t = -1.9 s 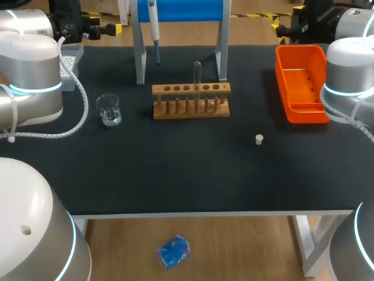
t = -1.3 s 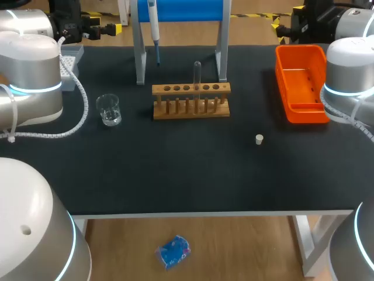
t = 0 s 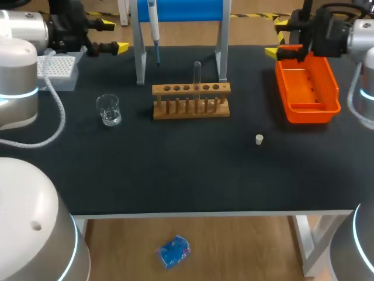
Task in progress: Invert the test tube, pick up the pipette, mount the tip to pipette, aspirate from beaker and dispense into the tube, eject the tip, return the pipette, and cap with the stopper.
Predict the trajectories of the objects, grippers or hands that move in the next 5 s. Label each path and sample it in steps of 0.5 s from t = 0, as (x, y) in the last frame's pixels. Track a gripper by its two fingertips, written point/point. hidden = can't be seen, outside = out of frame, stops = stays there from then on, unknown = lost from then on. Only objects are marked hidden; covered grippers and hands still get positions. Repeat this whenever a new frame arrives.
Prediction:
robot's left gripper: (116, 27)/(127, 44) (119, 29)/(128, 49) (141, 56)/(147, 75) (147, 56)/(152, 75) (166, 70)/(170, 90) (169, 76)/(174, 95) stops
robot's right gripper: (263, 50)/(272, 29) (270, 53)/(273, 31) (258, 80)/(255, 59) (257, 80)/(253, 59) (238, 85)/(234, 64) (226, 83)/(221, 63) (217, 83)/(212, 64) (200, 82)/(194, 63) (193, 81)/(188, 69) (191, 79)/(189, 72) (191, 76)/(189, 72)

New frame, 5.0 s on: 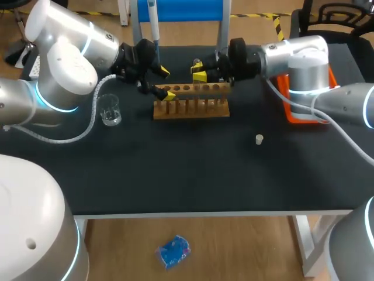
clear glass test tube: (197, 82) (198, 80) (198, 77) (197, 74) (198, 65) (204, 65) (210, 72) (212, 69) (213, 67) (216, 64) (215, 69)
robot's left gripper: (169, 76)/(174, 96) (169, 76)/(174, 96) (169, 76)/(174, 96) (169, 76)/(174, 96) (169, 76)/(174, 96) (172, 71)/(176, 93) (174, 69)/(178, 97) (178, 64)/(180, 94) (176, 60)/(176, 92) (176, 64)/(173, 94) (189, 77)/(181, 98)
robot's right gripper: (191, 76)/(189, 72) (193, 73)/(191, 69) (192, 71)/(190, 67) (192, 65)/(190, 61) (192, 55)/(190, 51) (201, 50)/(199, 47) (206, 51)/(204, 50) (209, 41)/(206, 43) (209, 40)/(207, 44) (212, 35)/(209, 39) (209, 44)/(207, 49)

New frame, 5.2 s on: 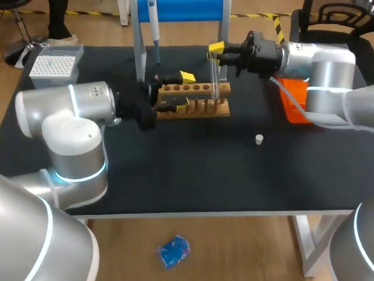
clear glass test tube: (214, 74) (208, 76) (204, 77) (202, 77) (201, 79) (197, 79) (191, 78) (189, 73) (190, 61) (189, 65) (192, 66)
robot's left gripper: (195, 81)/(189, 102) (207, 85)/(201, 105) (214, 82)/(208, 100) (213, 86)/(210, 97) (211, 89)/(210, 94) (209, 90)/(208, 95) (202, 80)/(202, 86) (195, 76)/(196, 83) (197, 57)/(197, 64) (199, 55)/(200, 62) (205, 51)/(207, 58)
robot's right gripper: (207, 49)/(205, 54) (199, 56)/(198, 61) (193, 58)/(192, 63) (191, 57)/(190, 63) (190, 59)/(189, 65) (193, 53)/(190, 66) (211, 43)/(206, 57) (218, 46)/(211, 46) (226, 68)/(220, 53) (229, 75)/(222, 53) (230, 90)/(220, 66)

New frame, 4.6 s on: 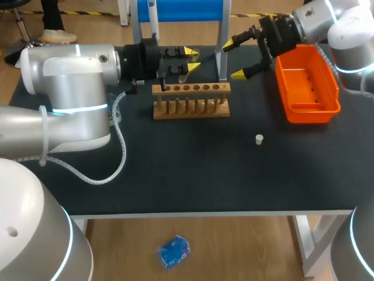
clear glass test tube: (189, 66) (192, 66) (196, 66) (199, 66) (198, 66) (198, 66) (198, 66) (198, 66) (199, 66) (199, 67) (199, 69)
robot's left gripper: (198, 55)/(200, 62) (207, 51)/(209, 57) (209, 50)/(210, 57) (208, 51)/(209, 57) (208, 52)/(209, 58) (206, 50)/(208, 55) (206, 47)/(208, 52) (205, 48)/(207, 52) (205, 47)/(207, 52) (205, 49)/(207, 54) (204, 52)/(207, 56)
robot's right gripper: (229, 76)/(221, 53) (230, 92)/(221, 69) (228, 86)/(223, 65) (226, 90)/(222, 68) (225, 92)/(220, 71) stops

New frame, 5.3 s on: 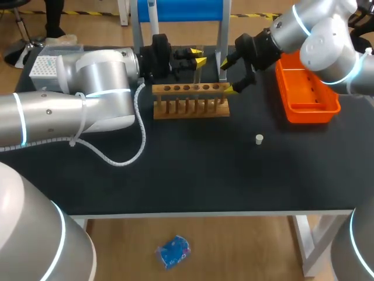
clear glass test tube: (198, 71) (198, 74) (197, 76) (197, 78) stops
robot's left gripper: (204, 54)/(206, 58) (203, 58)/(205, 62) (202, 61)/(204, 65) (201, 64)/(203, 68) (200, 60)/(204, 68) (184, 51)/(194, 70) (155, 55)/(171, 72) (144, 56)/(162, 72) (99, 50)/(121, 59) (69, 56)/(93, 60) (72, 55)/(95, 59)
robot's right gripper: (224, 93)/(220, 72) (224, 93)/(220, 72) (224, 93)/(220, 72) (224, 93)/(220, 72) (224, 93)/(220, 72) (224, 93)/(220, 72) (224, 93)/(220, 72) (224, 92)/(219, 71) (232, 104)/(226, 82) (240, 136)/(232, 114) (241, 139)/(231, 117)

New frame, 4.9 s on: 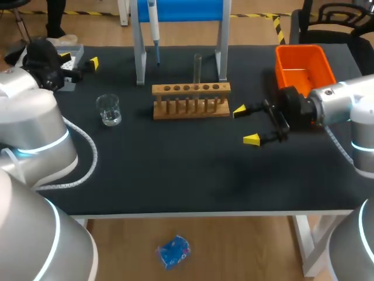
robot's left gripper: (71, 55)/(95, 59) (49, 54)/(75, 55) (35, 58)/(61, 63) (32, 57)/(58, 63) (23, 56)/(47, 66) (34, 55)/(53, 63) (38, 55)/(53, 62) (44, 57)/(54, 62) (46, 59)/(55, 63) stops

